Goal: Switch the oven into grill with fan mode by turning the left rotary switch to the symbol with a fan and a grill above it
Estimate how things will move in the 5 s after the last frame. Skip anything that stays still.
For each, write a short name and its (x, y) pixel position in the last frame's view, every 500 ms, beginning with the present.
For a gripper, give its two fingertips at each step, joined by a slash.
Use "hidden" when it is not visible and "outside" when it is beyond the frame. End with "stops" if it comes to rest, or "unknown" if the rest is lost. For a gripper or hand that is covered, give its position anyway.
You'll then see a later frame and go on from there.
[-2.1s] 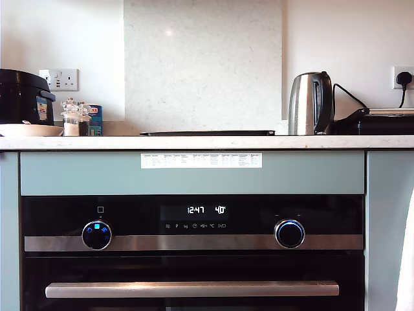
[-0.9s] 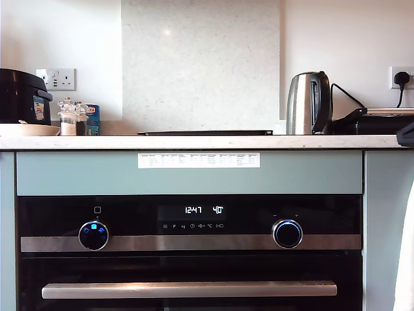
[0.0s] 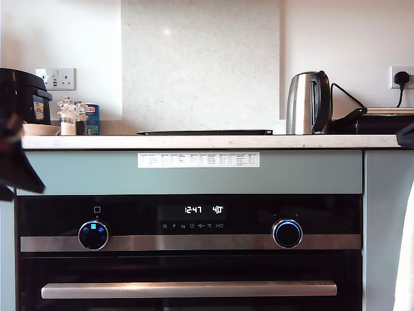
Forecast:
black rotary mode knob with lit symbols: (93, 235) (93, 235) (93, 235) (94, 234) (97, 234) (101, 234) (105, 234) stops
left gripper: (44, 190)/(13, 198) (76, 212)/(49, 217) (90, 230)/(68, 230) (104, 230)/(78, 235) (109, 229)/(82, 235) (112, 228)/(86, 236) (115, 228)/(89, 236) (117, 230)/(91, 235) (119, 233)/(93, 233) stops

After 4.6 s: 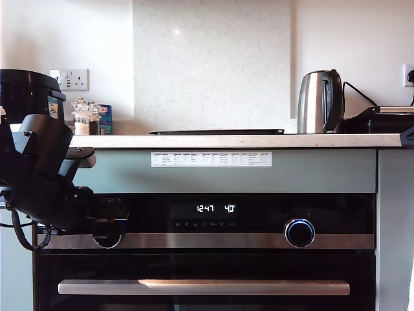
left gripper: (119, 236)/(93, 231) (118, 236)/(93, 231) (118, 233)/(94, 233) (112, 226)/(93, 236) (105, 220)/(93, 239) (102, 220)/(94, 240) (103, 220)/(96, 239) (102, 220)/(96, 238) (96, 219)/(91, 236) (89, 219)/(85, 235) (89, 223)/(82, 237)

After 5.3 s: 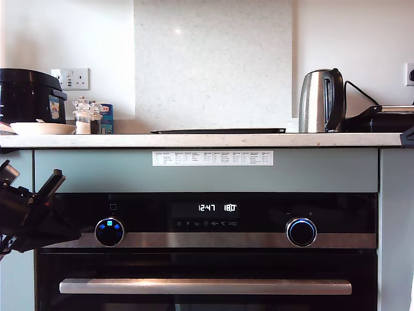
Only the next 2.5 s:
left gripper: (92, 228)/(80, 237) (74, 179)/(45, 186) (60, 125)/(20, 131) (56, 88)/(13, 95) outside outside

